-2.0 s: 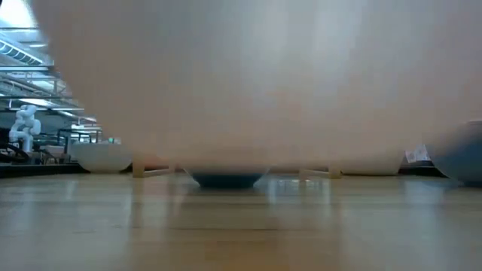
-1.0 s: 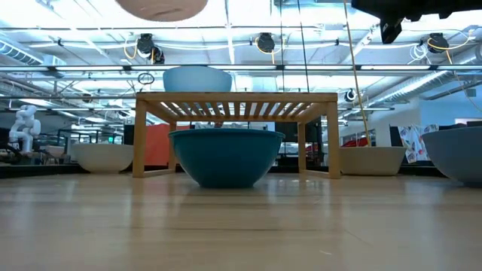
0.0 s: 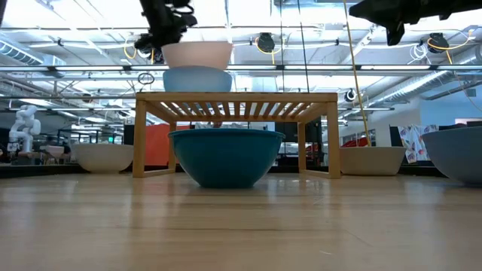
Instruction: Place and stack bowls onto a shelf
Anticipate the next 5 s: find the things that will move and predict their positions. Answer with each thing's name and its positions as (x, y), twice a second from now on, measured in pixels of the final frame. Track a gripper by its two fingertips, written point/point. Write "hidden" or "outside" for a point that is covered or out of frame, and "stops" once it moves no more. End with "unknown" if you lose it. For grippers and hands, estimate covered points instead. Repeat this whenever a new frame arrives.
pink bowl: (197, 59) (201, 75) (203, 56) (202, 55) (202, 47) (200, 51) (200, 65) stops
left gripper: (173, 55)/(177, 53) (177, 69)/(181, 67) (176, 51)/(180, 49) (175, 50)/(179, 48) (175, 49)/(179, 47) (174, 52)/(178, 50) (175, 60)/(179, 58) (172, 59)/(180, 57) (168, 58)/(181, 56) (176, 45)/(184, 47) (174, 23)/(172, 20)
right gripper: (389, 45)/(395, 45) (394, 41)/(398, 41) (394, 40)/(398, 40) (394, 40)/(398, 40) (393, 34)/(398, 33) (393, 33)/(397, 32) (392, 30)/(397, 29) (393, 28)/(397, 28) stops

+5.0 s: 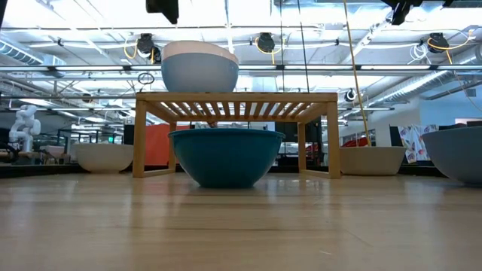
left gripper: (174, 23)/(172, 20) (181, 57)/(178, 50) outside outside outside outside outside outside outside outside outside
right gripper: (393, 25)/(398, 24) (393, 25)/(398, 24) outside outside outside outside outside outside (471, 76)/(449, 65) (478, 112)/(458, 104) (479, 134)/(463, 129)

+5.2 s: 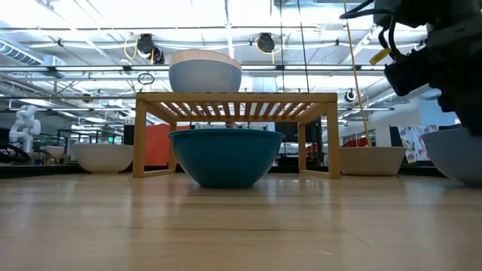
ribbed slate-blue bowl: (468, 155) (459, 134) (447, 107) (396, 36) (328, 50) (304, 74) (293, 77) (284, 78) (279, 78) stops
right gripper: (477, 137)/(463, 133) (464, 118)/(455, 115) (450, 90)/(446, 86) (389, 16)/(391, 15) (324, 37)/(325, 35) (301, 70)/(302, 67) (294, 75)/(295, 73) (290, 72)/(289, 69) (287, 69)/(285, 66) outside outside

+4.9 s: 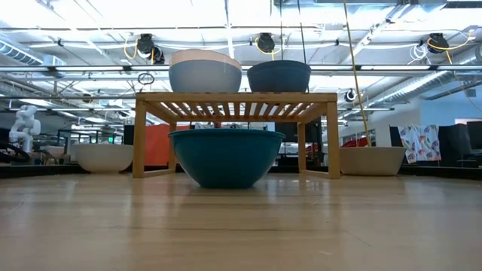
taupe bowl: hidden hidden hidden hidden hidden hidden hidden (351, 1) (313, 2) (282, 10) (283, 34)

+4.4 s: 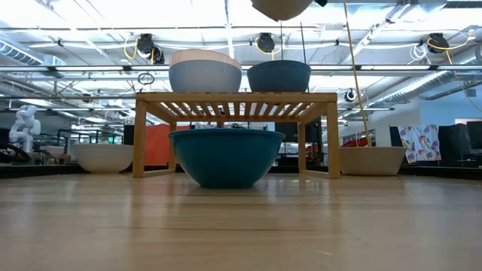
taupe bowl: (282, 3) (282, 28) (283, 52) (283, 72) (278, 73) stops
right gripper: outside outside outside (292, 64)/(296, 65) (277, 41)/(282, 40) (300, 13)/(304, 12) (323, 27)/(326, 26) (323, 27)/(326, 26) (328, 24)/(331, 24) (338, 18)/(341, 17) (351, 13)/(354, 12)

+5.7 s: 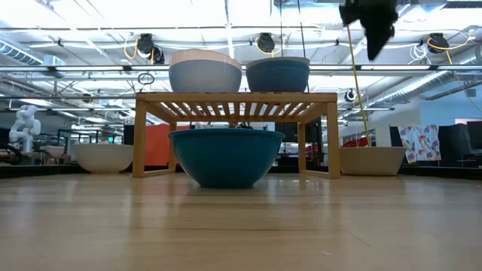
shallow beige bowl: (369, 160) (369, 160) (369, 160) (369, 160) (367, 159) (365, 158) (365, 160) (366, 160) (375, 159) (383, 111) (371, 50)
right gripper: (371, 60)/(373, 58) (368, 110)/(371, 107) (368, 128)/(370, 125) (370, 136)/(372, 133) (373, 144)/(375, 142) (376, 151)/(377, 149) (374, 148)/(375, 145) (377, 155)/(377, 151) (377, 157)/(377, 154) (383, 102)/(385, 100) (371, 38)/(373, 37)

